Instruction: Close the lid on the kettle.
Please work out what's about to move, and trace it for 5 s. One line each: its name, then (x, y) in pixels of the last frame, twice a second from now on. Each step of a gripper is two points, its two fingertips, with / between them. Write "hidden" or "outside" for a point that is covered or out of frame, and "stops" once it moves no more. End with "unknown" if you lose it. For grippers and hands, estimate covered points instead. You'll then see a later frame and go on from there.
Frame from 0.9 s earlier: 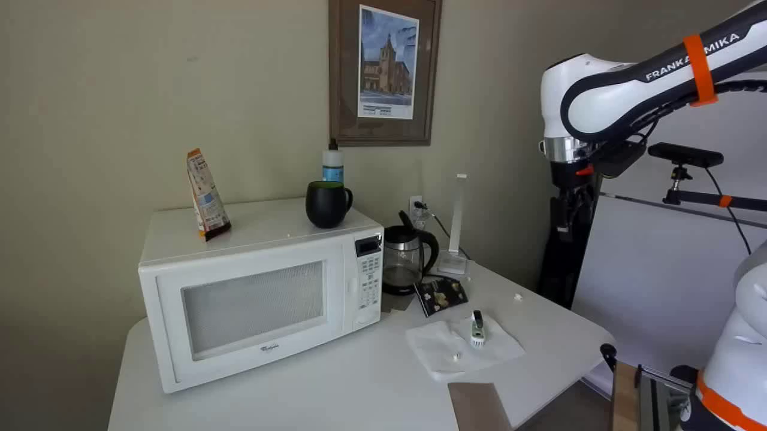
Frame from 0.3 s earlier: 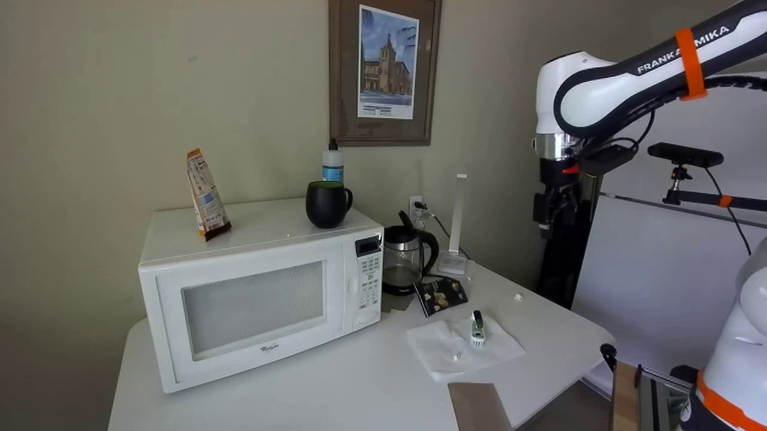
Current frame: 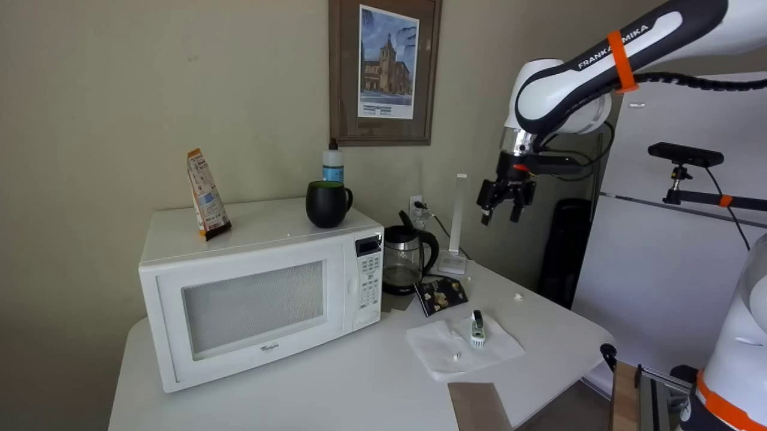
gripper: (514, 222)/(488, 226) (470, 210)/(449, 207) (435, 203)/(429, 201) (420, 207)/(420, 206) (419, 208)/(419, 208) (414, 211)/(413, 211) (408, 217)/(408, 217) (400, 225)/(400, 225) (399, 229)/(399, 229) (405, 223)/(405, 223) (438, 227)/(438, 227)

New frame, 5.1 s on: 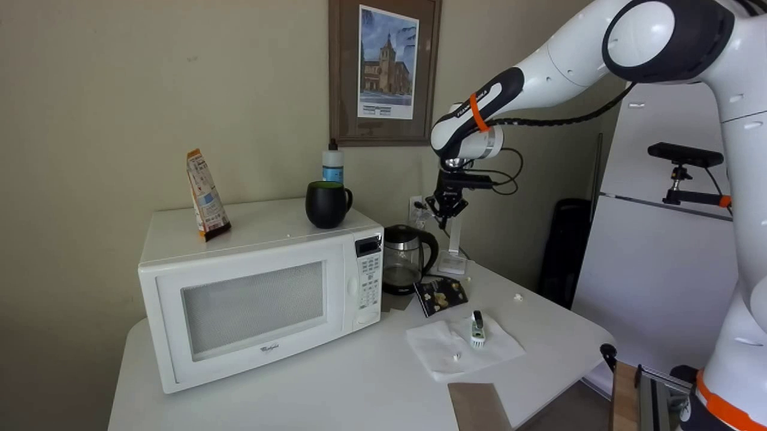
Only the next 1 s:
gripper: (443, 228)/(442, 228) (474, 233)/(467, 235) (482, 220)/(466, 226)

